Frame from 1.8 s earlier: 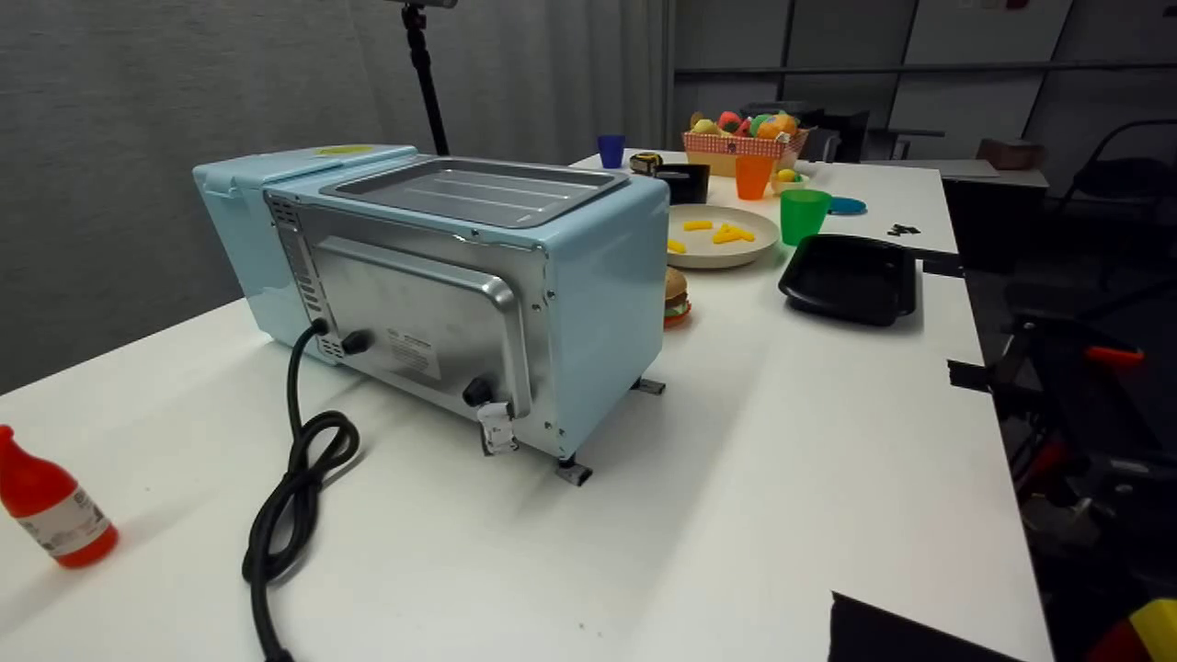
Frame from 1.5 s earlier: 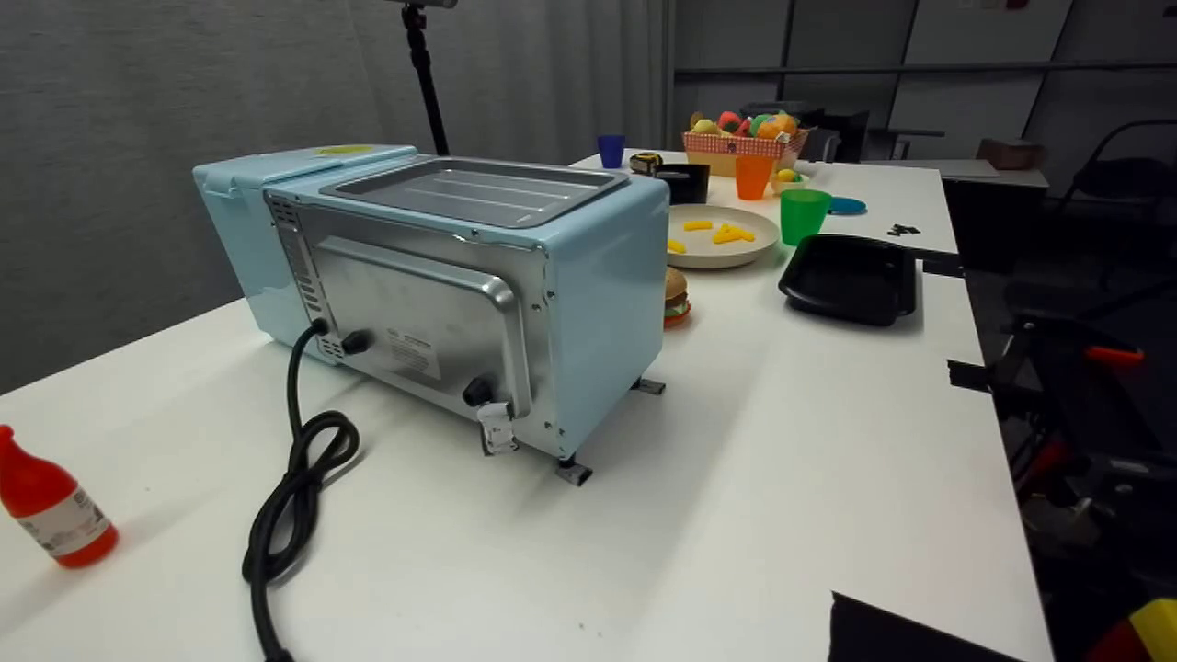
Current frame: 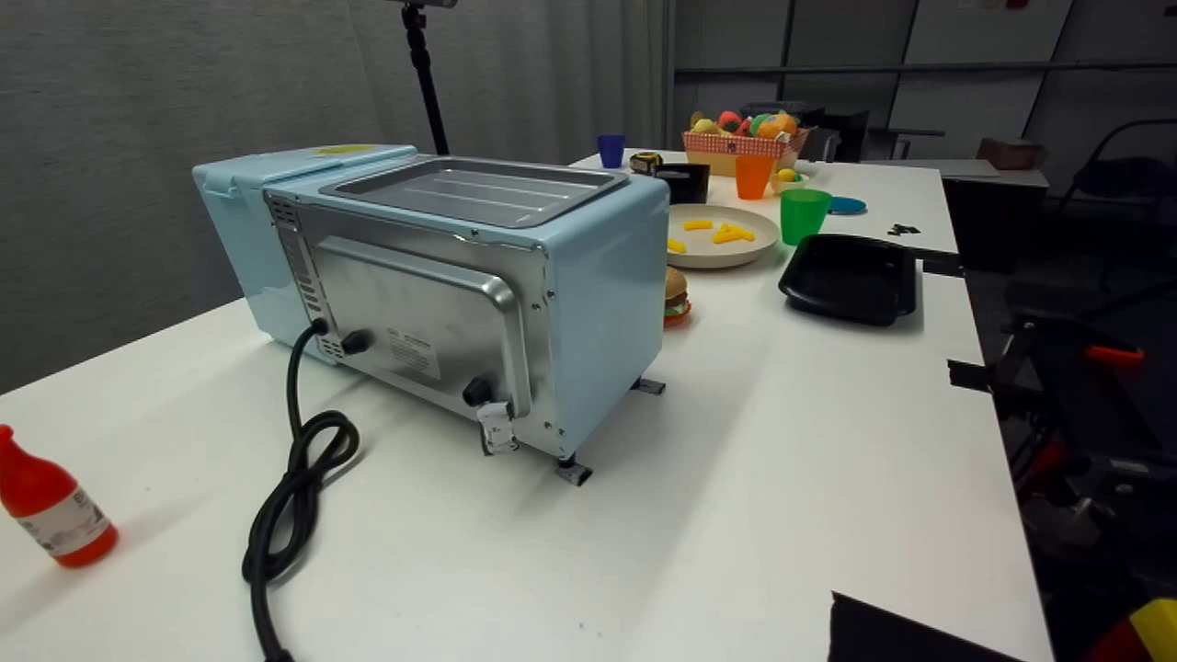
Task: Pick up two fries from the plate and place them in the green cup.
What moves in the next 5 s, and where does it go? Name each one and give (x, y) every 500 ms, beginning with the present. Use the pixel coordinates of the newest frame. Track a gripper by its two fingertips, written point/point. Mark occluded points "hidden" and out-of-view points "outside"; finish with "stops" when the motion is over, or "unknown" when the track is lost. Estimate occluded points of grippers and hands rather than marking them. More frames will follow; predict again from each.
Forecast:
gripper: outside (856, 2)/outside (791, 38)/(748, 38) (780, 42)/(735, 44) (768, 62)/(722, 66) (749, 111)/(700, 119) (726, 145)/(677, 156) (702, 176)/(655, 189) (697, 203)/(651, 218) (701, 219)/(657, 236) (700, 223)/(657, 240)

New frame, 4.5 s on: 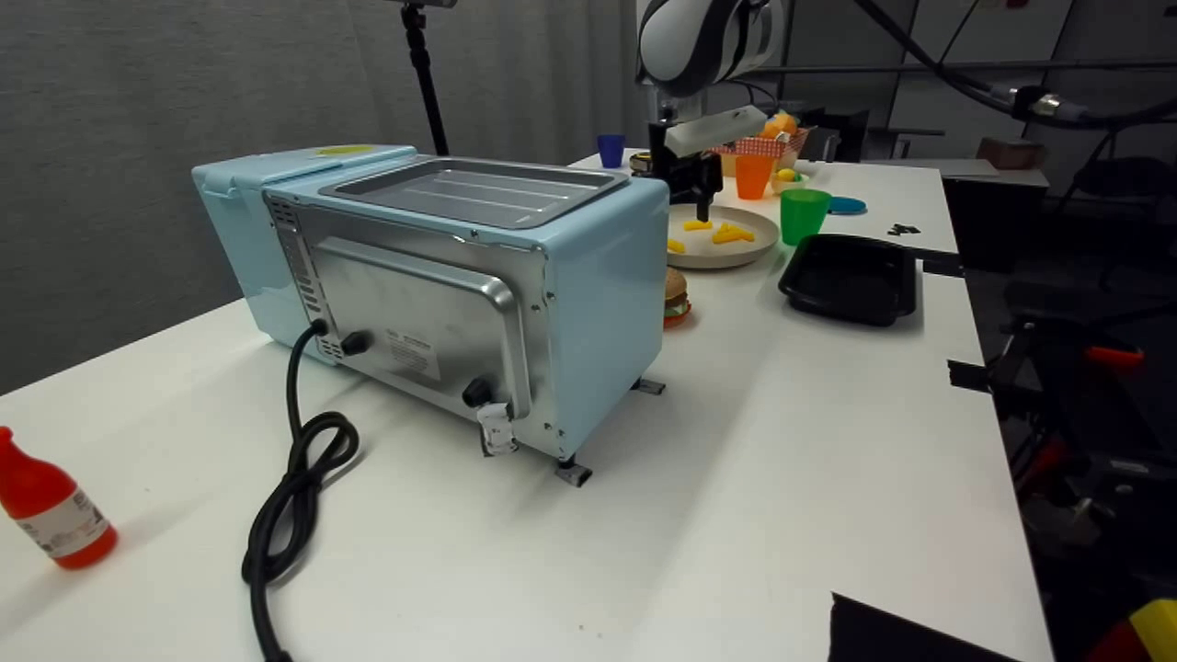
yellow toy fry: (673, 245) (673, 245) (674, 243) (674, 243) (679, 204) (709, 161) (752, 150) (782, 159) (804, 173) hidden hidden
gripper: (701, 220)/(657, 236) (700, 224)/(657, 240) (697, 237)/(659, 252) (678, 240)/(664, 245) (674, 204)/(669, 206) (709, 153)/(703, 155) (753, 146)/(747, 148) (784, 157)/(778, 159) (803, 168)/(797, 170) (808, 169)/(800, 173) (819, 160)/(787, 174)

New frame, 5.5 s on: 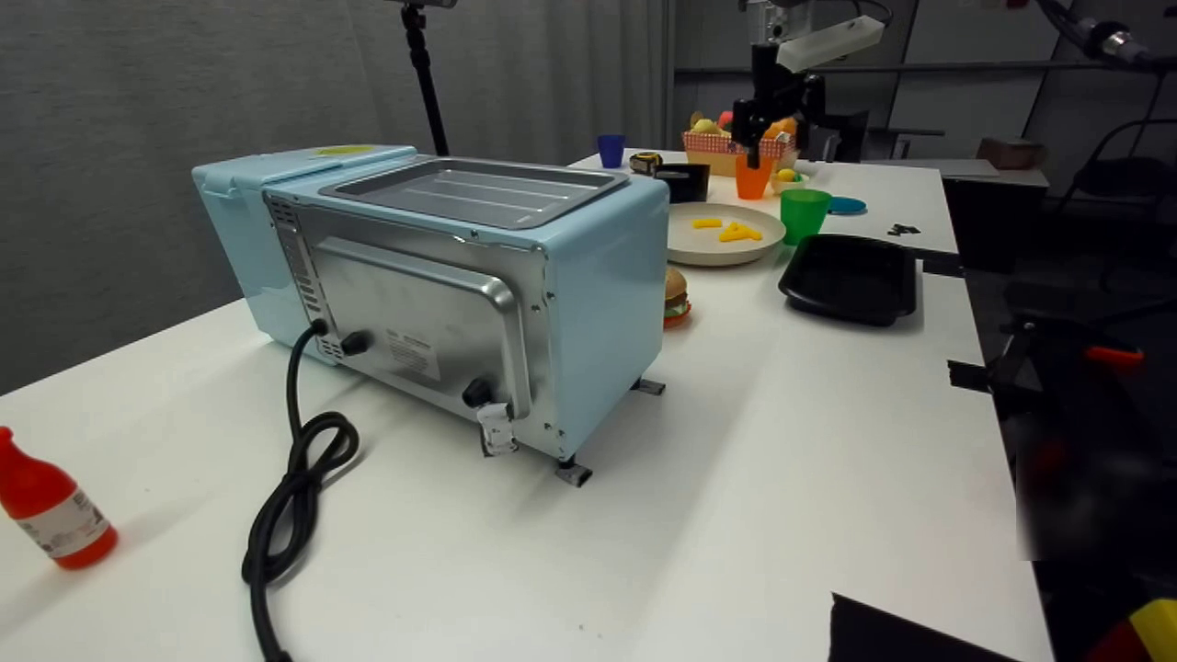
gripper: (801, 148)/(757, 166) (753, 162)/(716, 178) (759, 190)/(732, 205) (758, 197)/(735, 214) (757, 214)/(739, 235) (747, 222)/(731, 245) (743, 230)/(728, 254) (746, 234)/(732, 259) (733, 232)/(718, 256) (734, 237)/(720, 261) (732, 244)/(725, 255)

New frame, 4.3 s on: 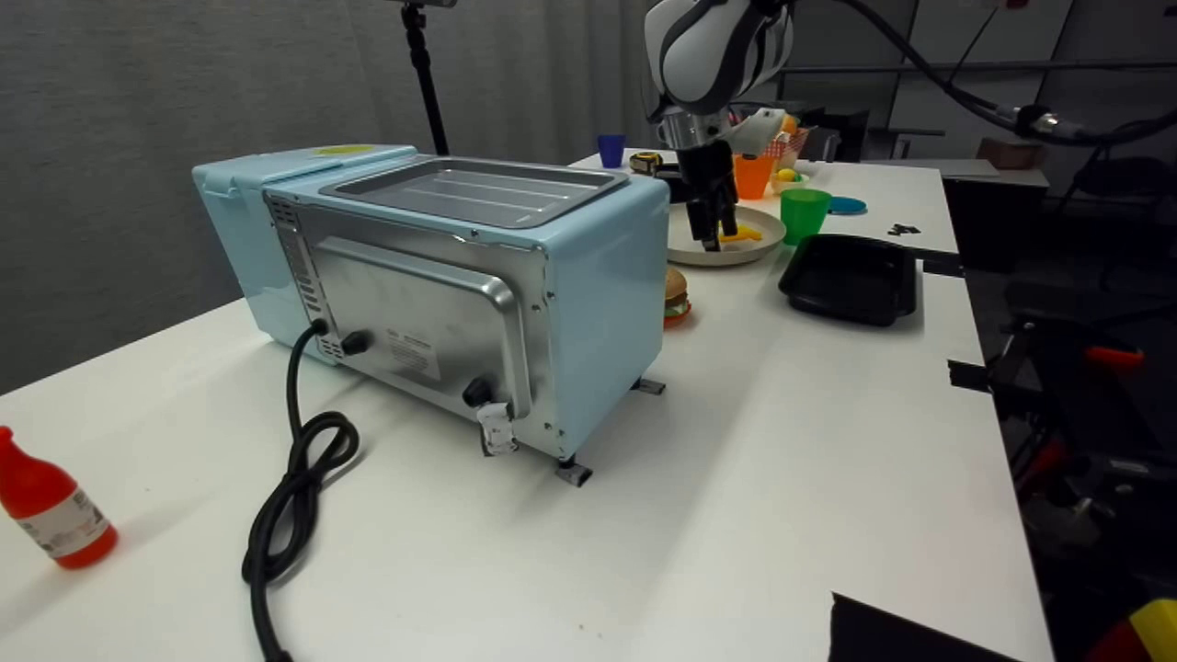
yellow toy fry: (734, 235) (731, 235) (728, 235) (728, 223) (736, 194) (756, 172) (786, 178) (798, 184) hidden hidden hidden
gripper: (731, 234)/(717, 258) (733, 243)/(722, 261) (730, 244)/(727, 249) (725, 235)/(721, 240) (730, 188)/(726, 192) (751, 168)/(746, 172) (783, 178)/(777, 183) (796, 180)/(791, 185) (813, 177)/(804, 186) (816, 162)/(791, 185) (787, 116)/(757, 139)

